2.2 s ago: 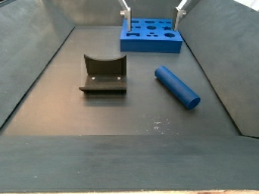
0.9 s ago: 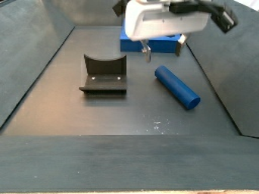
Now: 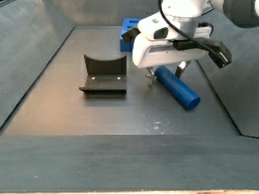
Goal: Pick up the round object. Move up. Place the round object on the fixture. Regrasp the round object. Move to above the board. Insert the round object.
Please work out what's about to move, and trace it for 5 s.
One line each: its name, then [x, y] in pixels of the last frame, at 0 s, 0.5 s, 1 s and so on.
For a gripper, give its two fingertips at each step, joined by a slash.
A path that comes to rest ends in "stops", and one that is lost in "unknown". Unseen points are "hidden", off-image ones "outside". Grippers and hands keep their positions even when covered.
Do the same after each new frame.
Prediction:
blue cylinder: [177, 87] [176, 87] [177, 86] [180, 79] [184, 67] [190, 50] [196, 33] [182, 37] [163, 46] [141, 55] [117, 38]
gripper: [152, 83]/[175, 78] [158, 81]/[169, 78] [161, 80]/[171, 78] [161, 74]/[172, 73] [163, 61]/[175, 60] [165, 49]/[177, 47] [169, 29]/[182, 28] [164, 31]/[178, 31] [145, 42]/[160, 42] [125, 50]/[140, 50] [106, 32]/[120, 32]

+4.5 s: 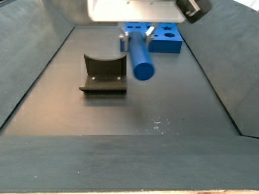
blue cylinder: [141, 55] [117, 38] [109, 30] [106, 26] [108, 28] [107, 36] [106, 56] [104, 60] stops
gripper: [125, 50]/[140, 50] [106, 32]/[120, 32] [98, 15]/[113, 16] [99, 13]/[113, 13] [99, 11]/[114, 10] [100, 23]/[114, 23] [101, 45]/[114, 45] [92, 40]/[120, 41] [87, 16]/[119, 17] outside outside

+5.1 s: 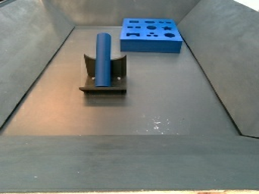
blue cylinder: [103, 60] [103, 60] [103, 60] [103, 60] [103, 60] [103, 60] [103, 60] [103, 60] [108, 49] [114, 35] [120, 23]
gripper: outside outside outside outside outside outside [86, 2]/outside [89, 29]/[120, 26] [91, 47]/[120, 45] [107, 32]/[119, 31] [113, 7]/[127, 8]

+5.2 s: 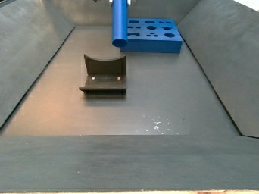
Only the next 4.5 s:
blue cylinder: [120, 20] [128, 2] hidden hidden hidden hidden [145, 0] [149, 2] [152, 5] [154, 9]
gripper: [114, 5]/[127, 7] outside outside outside outside outside outside outside outside outside

